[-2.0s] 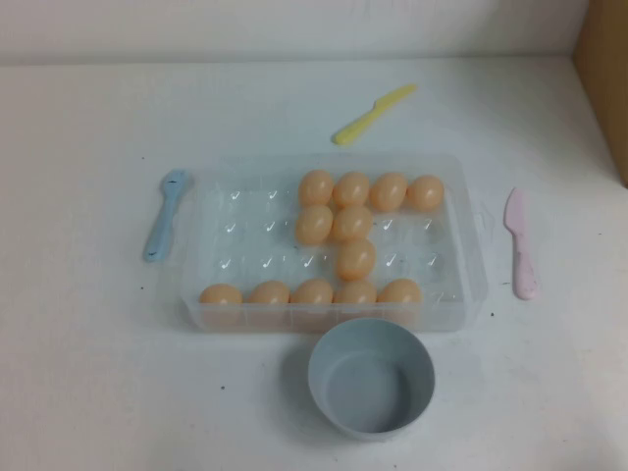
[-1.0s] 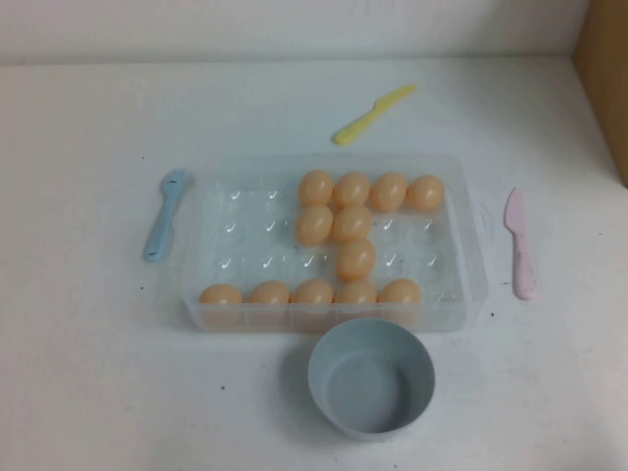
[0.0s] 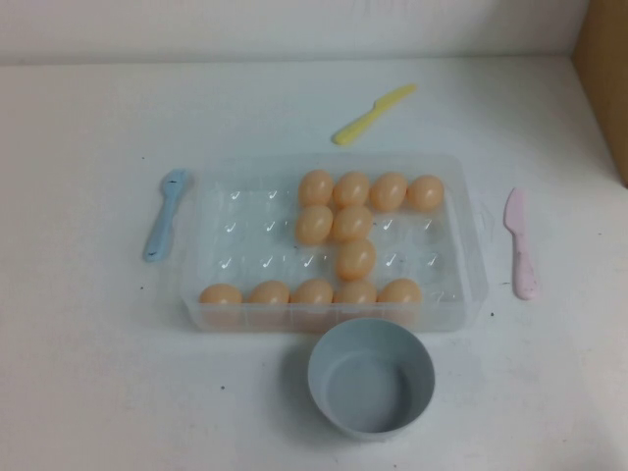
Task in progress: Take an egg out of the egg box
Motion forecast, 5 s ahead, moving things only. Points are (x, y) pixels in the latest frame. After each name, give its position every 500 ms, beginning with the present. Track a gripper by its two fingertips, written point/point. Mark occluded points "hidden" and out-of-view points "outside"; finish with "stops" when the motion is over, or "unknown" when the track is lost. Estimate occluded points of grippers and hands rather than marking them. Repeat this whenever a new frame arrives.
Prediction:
robot's left gripper: outside (7, 348)/(7, 348) (93, 220)/(93, 220) (217, 232)/(217, 232) (209, 262)/(212, 264) (201, 267)/(225, 284) (206, 278)/(229, 295) (208, 279)/(231, 296) (213, 290)/(235, 307) stops

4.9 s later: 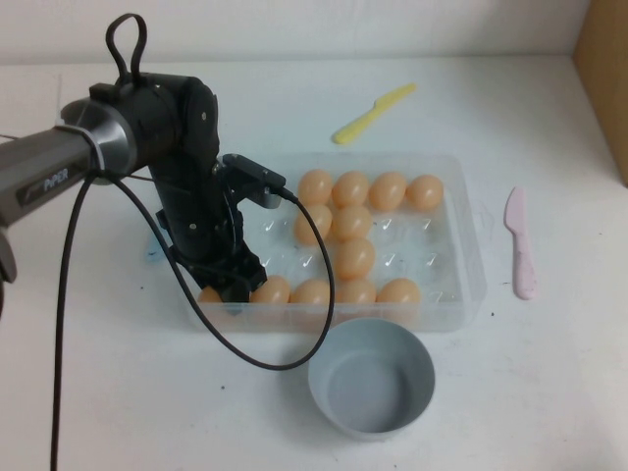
brown egg: (218, 302) (219, 264) (321, 259) (343, 327) (350, 358) (348, 365) stops
robot's left gripper: (215, 291)/(235, 307) (216, 252)/(237, 268) (316, 241)/(336, 265) (355, 318)/(371, 347) (365, 345)/(381, 373) (368, 318)/(392, 358) (327, 281)/(331, 287) (199, 241)/(200, 241) (187, 258)/(187, 258) (71, 331)/(71, 331) outside

